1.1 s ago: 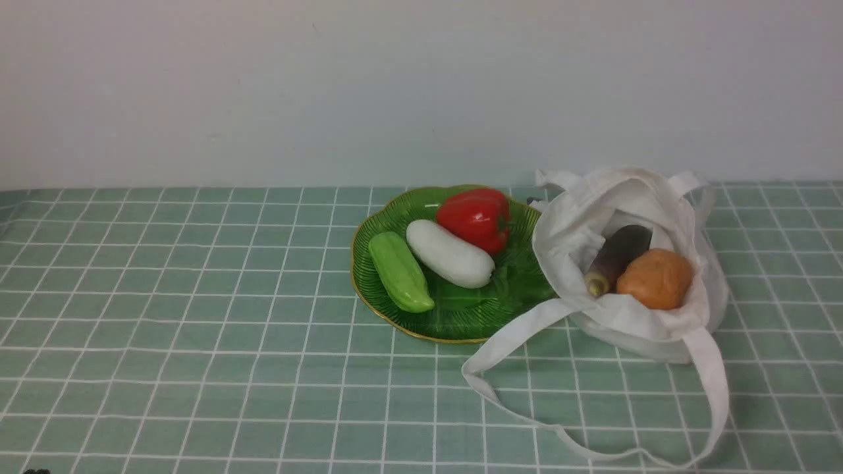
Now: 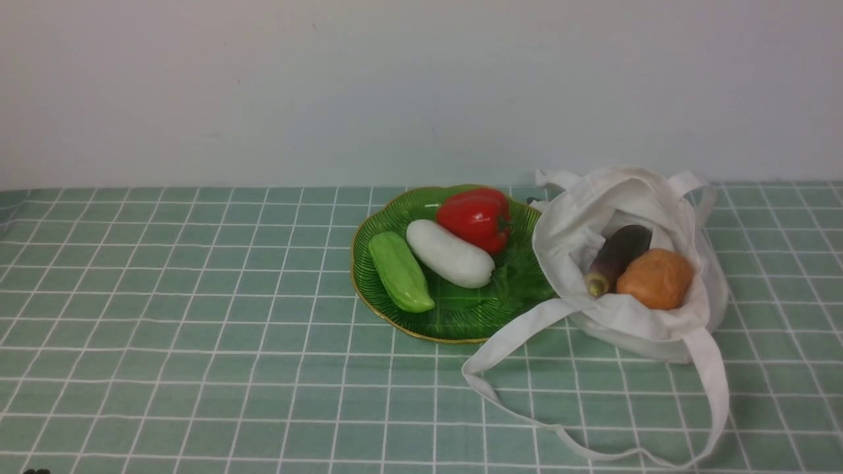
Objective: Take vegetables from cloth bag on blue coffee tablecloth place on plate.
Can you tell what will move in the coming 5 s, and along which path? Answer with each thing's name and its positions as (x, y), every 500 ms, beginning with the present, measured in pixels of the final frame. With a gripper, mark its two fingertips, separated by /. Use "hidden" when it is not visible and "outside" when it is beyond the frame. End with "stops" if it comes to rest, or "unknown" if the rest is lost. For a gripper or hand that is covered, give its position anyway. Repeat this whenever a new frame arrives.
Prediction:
dark purple eggplant: (618, 257) (618, 257) (618, 257) (618, 257) (618, 257) (620, 257) (625, 256) (631, 256) hidden (448, 212) (432, 256)
orange-brown potato: (655, 279) (655, 279) (655, 279) (655, 279) (655, 279) (657, 279) (665, 279) (672, 279) (661, 277) stops
robot's right gripper: outside outside outside outside (662, 289)/(668, 289) (595, 266)/(627, 272) (575, 291)/(615, 304) (594, 294)/(621, 299) (611, 272)/(642, 275) (443, 271)/(469, 263) (434, 290)/(487, 267)

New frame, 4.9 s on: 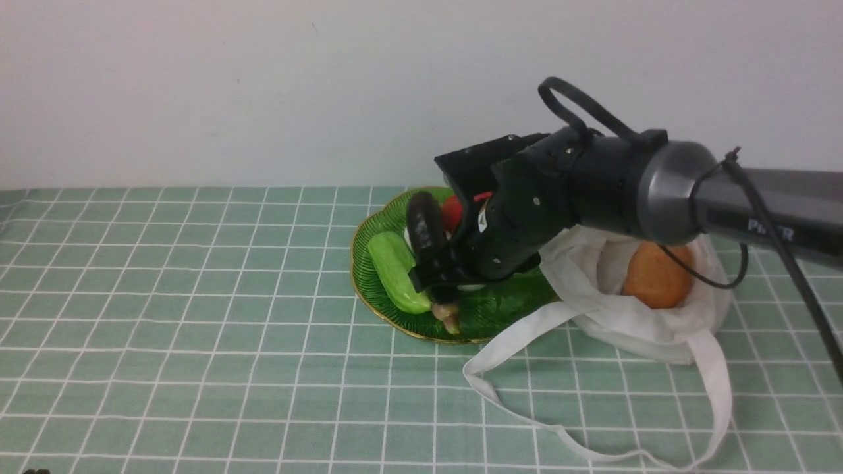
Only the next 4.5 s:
robot's right gripper: (434, 289)/(481, 269) (455, 158)/(511, 126) (729, 68)/(765, 48) outside (840, 317)/(840, 317) (836, 364)/(836, 363) outside outside stops

